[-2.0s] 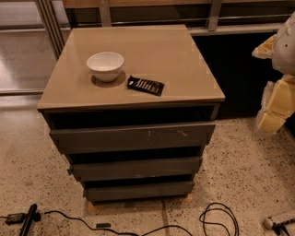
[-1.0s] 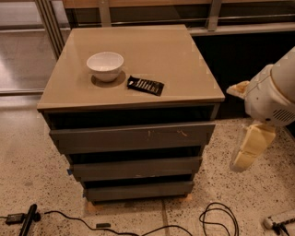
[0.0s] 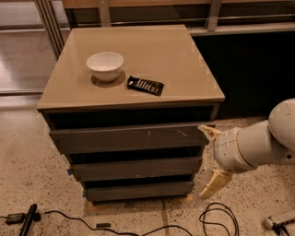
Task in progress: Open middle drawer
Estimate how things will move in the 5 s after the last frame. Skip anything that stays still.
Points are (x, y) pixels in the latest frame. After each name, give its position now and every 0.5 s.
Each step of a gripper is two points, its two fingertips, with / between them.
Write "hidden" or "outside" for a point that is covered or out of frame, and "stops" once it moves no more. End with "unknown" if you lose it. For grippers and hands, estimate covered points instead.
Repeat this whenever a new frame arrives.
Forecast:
robot gripper: (199, 127)/(203, 197) (192, 135)/(195, 201) (184, 142)/(187, 204) (180, 153)/(183, 211) (175, 157)/(177, 210) (172, 153)/(174, 206) (170, 150)/(171, 201) (170, 151)/(171, 199) (170, 151)/(170, 196) (170, 152)/(169, 194) (168, 153)/(165, 186)

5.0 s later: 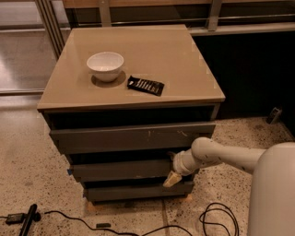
grey middle drawer: (136, 168) (136, 171) (136, 173) (137, 174) (137, 176) (137, 176) (137, 176) (137, 176) (137, 178) (136, 180) (136, 182)
robot gripper: (168, 153)/(165, 186) (168, 160)/(165, 178) (167, 164)/(166, 177) (167, 167)/(166, 180) (167, 170)/(167, 183) (167, 170)/(167, 183) (167, 170)/(166, 183) (168, 171)/(167, 184) (168, 174)/(168, 187) (169, 178)/(168, 191) (170, 182)/(168, 195)

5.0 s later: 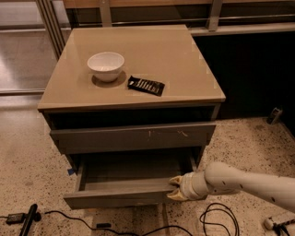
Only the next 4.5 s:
robot gripper: (170, 182)/(168, 195) (169, 179)/(167, 202) (169, 176)/(166, 208) (168, 182)/(166, 198) (169, 184)/(167, 199) (170, 189)/(167, 203) (171, 192)/(168, 206) (171, 191)/(169, 207) (172, 191)/(169, 210) (172, 190)/(169, 212)

